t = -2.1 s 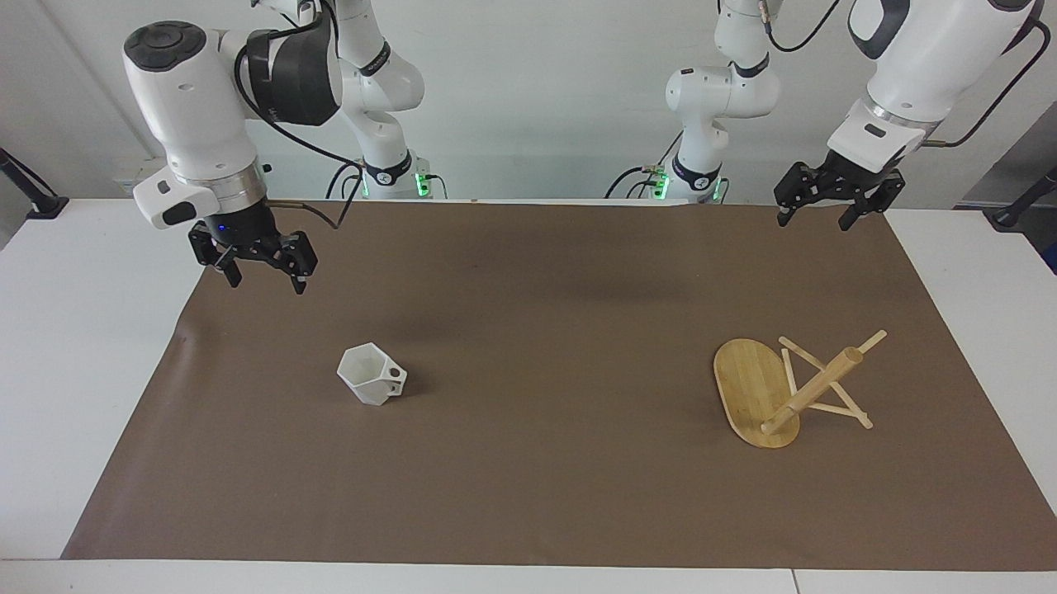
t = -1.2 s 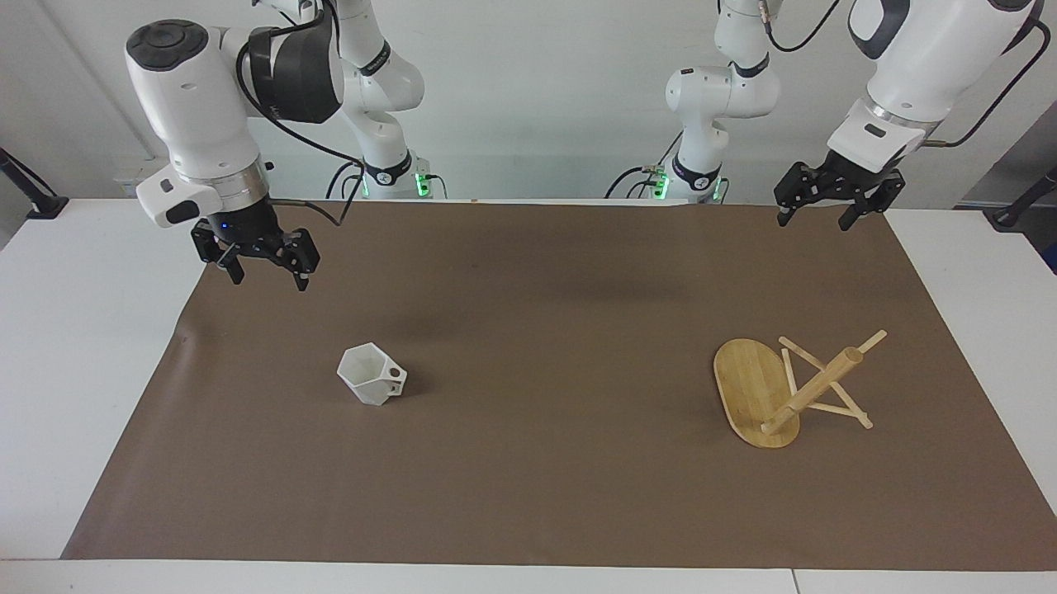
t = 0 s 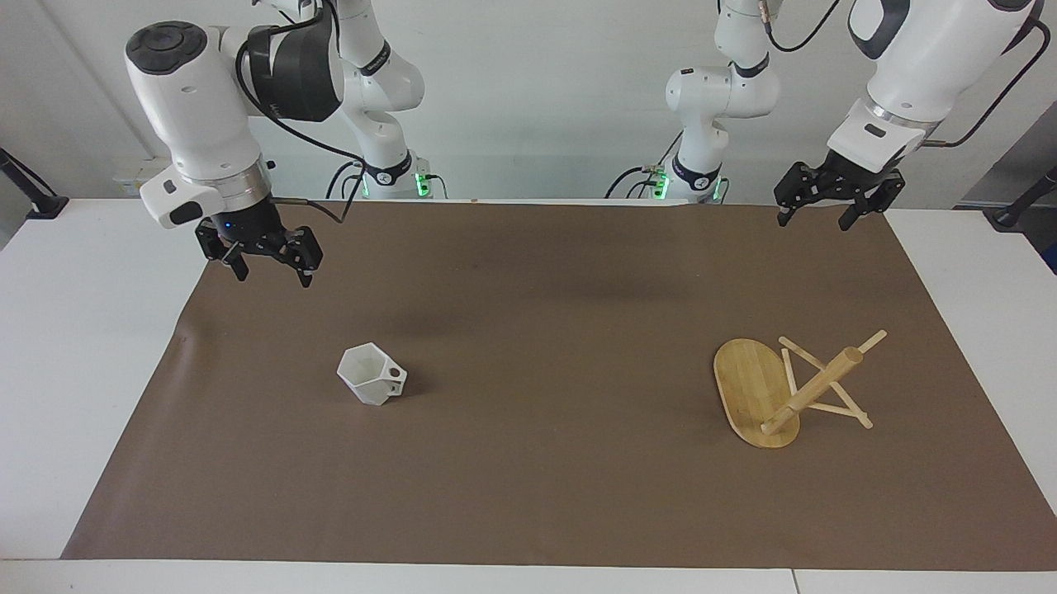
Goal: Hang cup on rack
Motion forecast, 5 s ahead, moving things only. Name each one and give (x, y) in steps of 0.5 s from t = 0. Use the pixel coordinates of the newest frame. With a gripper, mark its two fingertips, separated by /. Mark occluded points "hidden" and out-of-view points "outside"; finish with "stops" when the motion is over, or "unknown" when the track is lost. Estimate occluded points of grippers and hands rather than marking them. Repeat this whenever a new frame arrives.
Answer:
robot's right gripper: (245, 277)/(305, 282) (245, 277)/(305, 282) (245, 277)/(305, 282) (245, 277)/(304, 282) (245, 276)/(304, 282) (244, 276)/(303, 282) (244, 276)/(303, 282) (244, 275)/(303, 281) (244, 275)/(303, 281) (252, 277)/(310, 282) (258, 304)/(315, 306)

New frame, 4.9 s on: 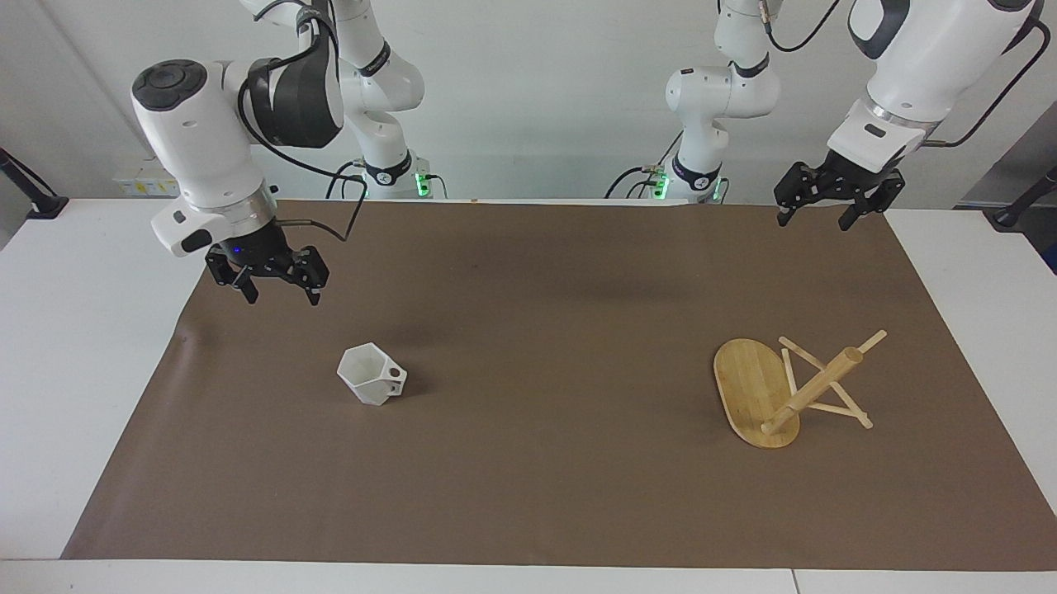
white hexagonal cup: (372, 375) (372, 375) (372, 375) (372, 375) (372, 375) (371, 375) (370, 376) (370, 375) (378, 362) (400, 332) (433, 309)
robot's right gripper: (256, 300)/(314, 302) (275, 337)/(329, 338) (295, 358)/(346, 358) (303, 369)/(352, 370) (309, 373)/(357, 376) (322, 375)/(362, 377) (339, 378)/(348, 379) (342, 378)/(345, 378) (353, 369)/(356, 369) (364, 335)/(367, 335) (398, 317)/(401, 316)

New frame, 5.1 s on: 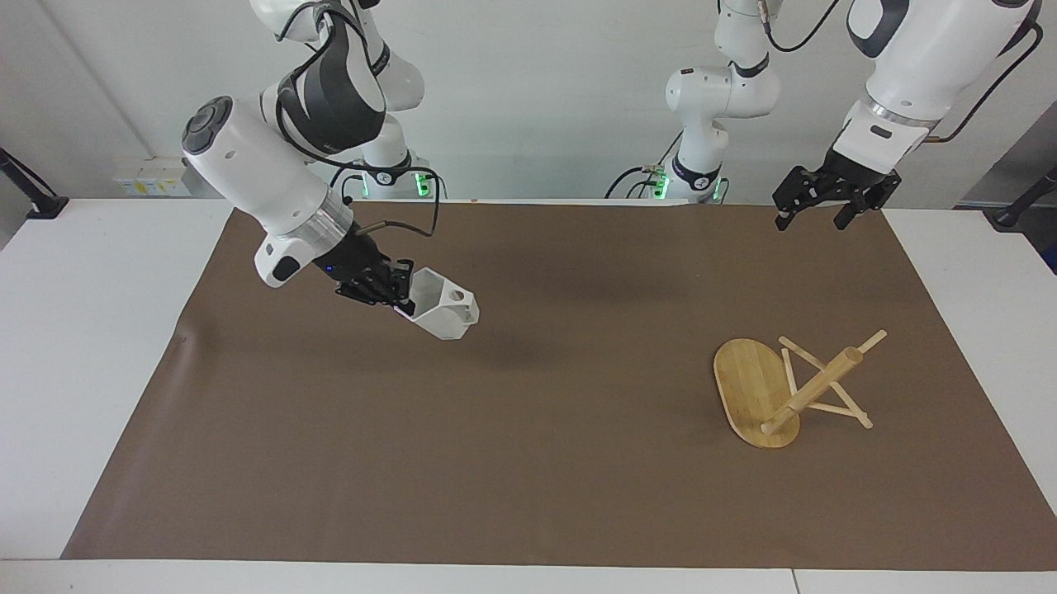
white hexagonal cup: (439, 305) (491, 280) (545, 260) (596, 247) (629, 241) (644, 233) (651, 228) (652, 228) (656, 226) (665, 231) (681, 262)
robot's left gripper: (784, 226)/(839, 225) (762, 236)/(799, 223) (739, 249)/(751, 222) (711, 278)/(699, 233) (684, 285)/(671, 234) (682, 283)/(668, 232) (673, 280)/(661, 229) (668, 271)/(659, 233) (672, 266)/(663, 230) (685, 266)/(672, 229) (708, 290)/(689, 254)
robot's right gripper: (407, 312)/(410, 312) (460, 290)/(463, 289) (514, 274)/(517, 272) (562, 261)/(564, 260) (599, 253)/(601, 252) (611, 246)/(613, 245) (617, 243)/(620, 241) (616, 246)/(619, 245) (617, 244)/(624, 240) (597, 249)/(636, 226) (580, 260)/(621, 237)

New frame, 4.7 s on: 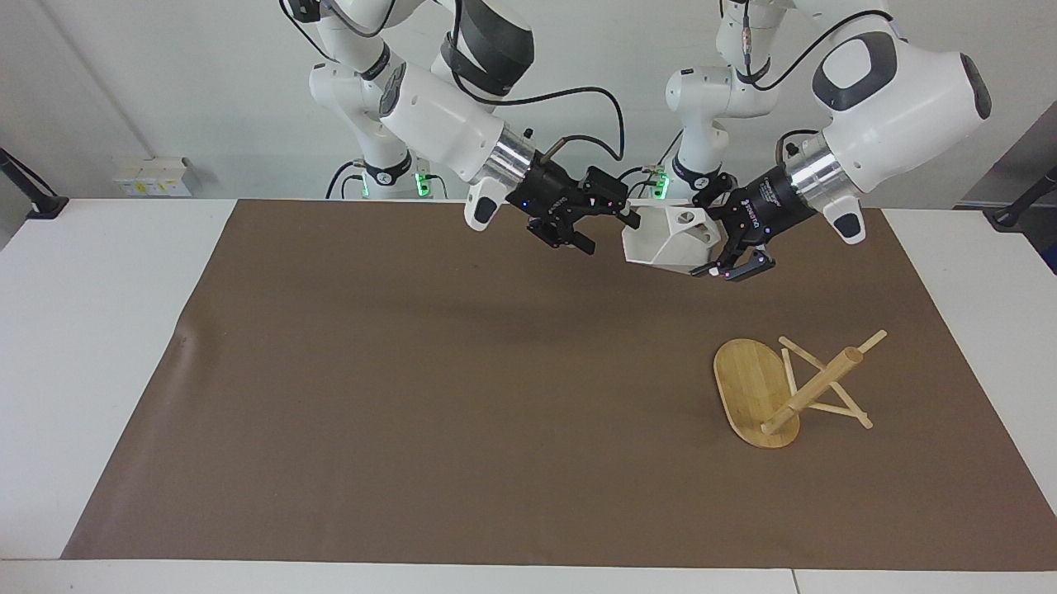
white hexagonal cup: (671, 238) (691, 284) (707, 311) (736, 331) (755, 345) (761, 352) (775, 358) (785, 362) (787, 367) (789, 386) (788, 380)
robot's left gripper: (696, 274)/(681, 237) (720, 303)/(696, 269) (737, 319)/(707, 291) (762, 331)/(728, 308) (772, 341)/(736, 321) (774, 346)/(739, 329) (788, 349)/(754, 335) (788, 351)/(754, 338) (789, 350)/(756, 338) (792, 350)/(753, 336) (795, 344)/(749, 321)
robot's right gripper: (594, 249)/(636, 225) (531, 289)/(574, 271) (388, 326)/(439, 312) (282, 316)/(339, 311) (239, 275)/(298, 273) (233, 241)/(293, 240) (224, 232)/(285, 232) (215, 231)/(275, 232) (218, 230)/(278, 231) (208, 228)/(267, 230) (208, 228)/(267, 230)

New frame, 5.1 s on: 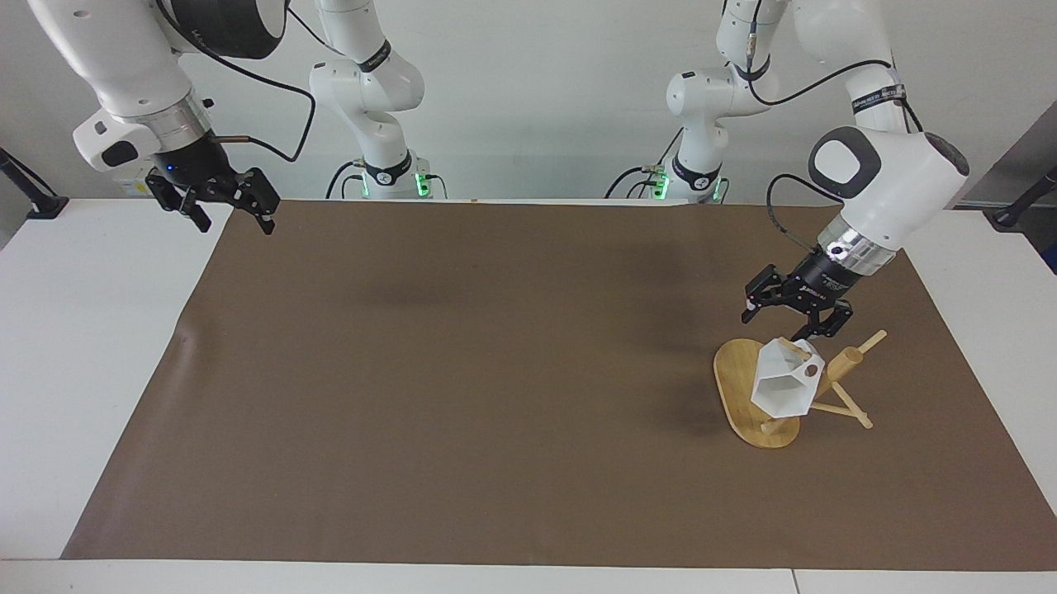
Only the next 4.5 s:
robot's left gripper: (796, 341)/(750, 315) (793, 319)/(754, 280) (798, 300)/(777, 260) (801, 284)/(806, 251) (803, 264)/(836, 244) (811, 239)/(860, 235) (823, 215)/(879, 214) (807, 193)/(864, 196) stops

